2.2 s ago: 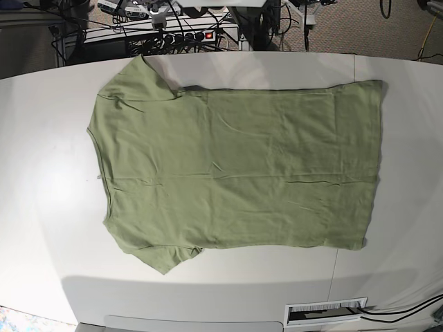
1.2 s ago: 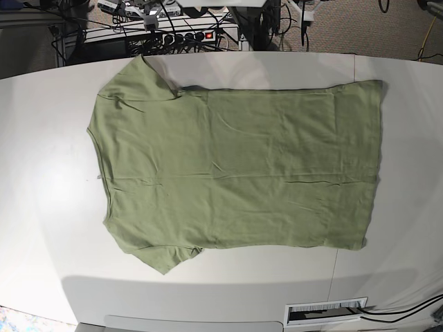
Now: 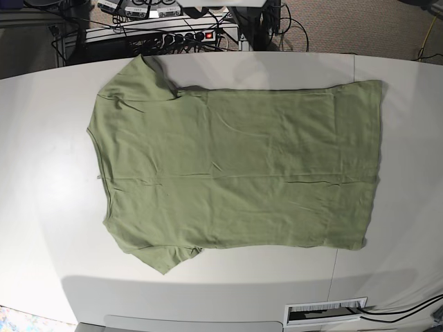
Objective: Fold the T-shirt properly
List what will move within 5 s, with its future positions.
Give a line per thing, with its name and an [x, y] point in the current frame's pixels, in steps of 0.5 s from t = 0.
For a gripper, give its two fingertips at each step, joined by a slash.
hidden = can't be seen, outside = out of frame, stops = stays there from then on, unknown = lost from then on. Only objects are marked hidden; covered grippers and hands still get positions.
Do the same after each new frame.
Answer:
robot's left gripper: outside outside [345, 23]/[344, 22] [347, 57]/[346, 56] [361, 79]/[355, 67] [356, 89]/[350, 78] [357, 93]/[353, 83] [357, 87]/[353, 77] [370, 95]/[367, 86] [364, 100]/[360, 90] [354, 99]/[353, 98]
robot's right gripper: outside [99, 8]/[99, 9] [99, 43]/[99, 44] [89, 72]/[89, 73] [94, 70]/[94, 70] [97, 69]/[95, 72] [99, 67]/[92, 75] [99, 67]/[92, 75] [100, 70]/[93, 78] [99, 69]/[92, 77] [91, 70]/[84, 78]

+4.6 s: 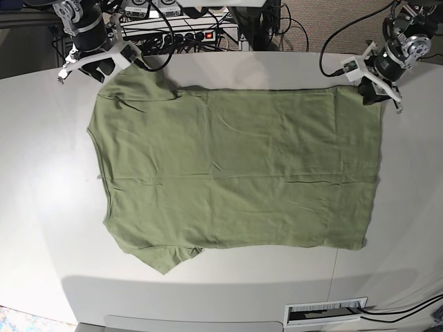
green T-shirt: [231, 167] [231, 167] [231, 167] [231, 167] [231, 167] [232, 161] [235, 150] [239, 137] [239, 150] [240, 160] [242, 162]
robot's left gripper: [361, 102]/[358, 94] [355, 99]/[354, 98] [356, 99]/[356, 98] [356, 99]/[355, 98] [356, 99]/[355, 98] [356, 99]/[355, 98] [363, 75]/[363, 74] [373, 68]/[373, 67] [386, 114]/[385, 113] [385, 150]/[384, 149] [377, 155]/[376, 154]
robot's right gripper: [99, 69]/[92, 77] [92, 70]/[85, 78] [113, 58]/[101, 74] [108, 64]/[97, 79] [107, 80]/[95, 95] [103, 87]/[102, 88] [105, 65]/[104, 66] [98, 58]/[97, 59] [88, 80]/[87, 81] [95, 104]/[94, 105] [101, 112]/[100, 112]

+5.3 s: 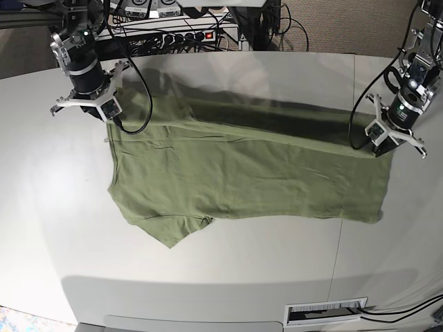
green T-shirt: [242, 162] [235, 159] [233, 159] [233, 159] [234, 158] [236, 153] [238, 148] [239, 147] [239, 144] [234, 133] [234, 124]
robot's left gripper: [375, 156]/[374, 155] [374, 163]/[366, 153] [369, 152]/[362, 142] [353, 147]/[352, 146] [355, 142]/[355, 141] [363, 127]/[363, 126] [369, 99]/[369, 98] [361, 88]/[361, 87] [361, 88]/[361, 87] [362, 84]/[362, 83] [365, 75]/[365, 74]
robot's right gripper: [101, 112]/[100, 113] [92, 115]/[90, 115] [71, 121]/[59, 124] [106, 122]/[105, 123] [111, 135]/[111, 135] [105, 126]/[105, 126] [99, 103]/[99, 103] [100, 104]/[100, 104] [100, 116]/[99, 116] [98, 98]/[98, 98] [85, 86]/[85, 86]

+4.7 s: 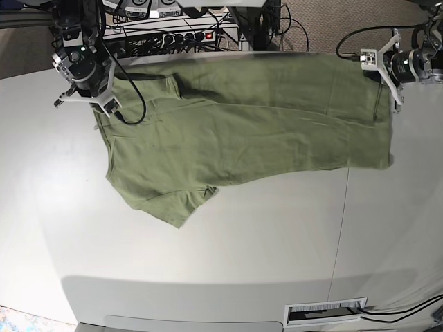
robot's left gripper: [364, 74]/[364, 73] [371, 95]/[371, 94] [373, 149]/[371, 143] [388, 179]/[382, 170] [389, 184]/[381, 179] [389, 174]/[382, 170] [380, 170]/[377, 169] [372, 168]/[371, 167] [371, 158]/[370, 158] stops
robot's right gripper: [97, 82]/[96, 82] [86, 88]/[86, 88] [89, 99]/[89, 99] [94, 107]/[84, 112] [92, 105]/[83, 110] [92, 105]/[83, 110] [92, 105]/[83, 110] [110, 141]/[101, 144] [111, 184]/[98, 186] [142, 203]/[129, 206] [146, 215]/[134, 220]

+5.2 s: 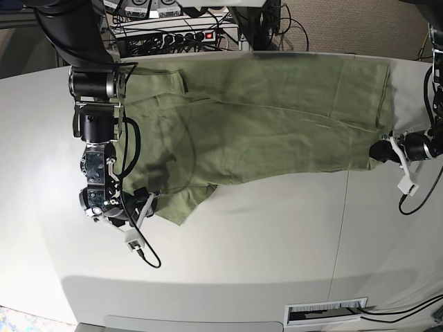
green T-shirt: [235, 123] [235, 123] [235, 123] [235, 122] [234, 121] [233, 118] [229, 111] [228, 102] [227, 92] [227, 88] [226, 86]
robot's left gripper: [371, 157]/[370, 157] [371, 157]/[370, 157] [371, 157]/[370, 157] [371, 157]/[370, 157] [363, 153]/[363, 153] [365, 126]/[364, 126] [366, 89]/[366, 88] [369, 78]/[368, 78] [369, 73]/[369, 73] [387, 77]/[387, 77] [390, 80]/[385, 74]
robot's right gripper: [147, 204]/[135, 209] [151, 193]/[139, 197] [146, 187]/[145, 187] [156, 185]/[155, 185] [153, 198]/[152, 198] [139, 174]/[138, 174] [145, 155]/[145, 155] [131, 129]/[130, 130] [116, 114]/[116, 114] [105, 113]/[104, 114] [109, 111]/[99, 116]

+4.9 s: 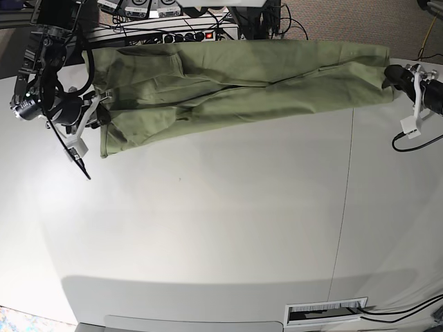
green T-shirt: [226, 86] [226, 86] [228, 91] [230, 96] [225, 101] [214, 106] [206, 111] [206, 111] [209, 117] [212, 123] [215, 128]
robot's left gripper: [390, 80]/[385, 74] [390, 88]/[384, 82] [393, 96]/[389, 92] [392, 96]/[389, 93] [391, 99]/[384, 92] [381, 91]/[375, 85] [363, 87]/[357, 83] [357, 87]/[351, 83] [346, 84]/[345, 84] [360, 132]/[359, 131] [354, 139]/[353, 139]
robot's right gripper: [106, 112]/[100, 115] [111, 120]/[102, 125] [147, 106]/[146, 106] [142, 117]/[141, 117] [121, 142]/[120, 142] [118, 145]/[117, 145] [117, 144]/[117, 144] [117, 144]/[117, 144] [117, 144]/[117, 144] [127, 144]/[127, 144] [138, 146]/[138, 146]

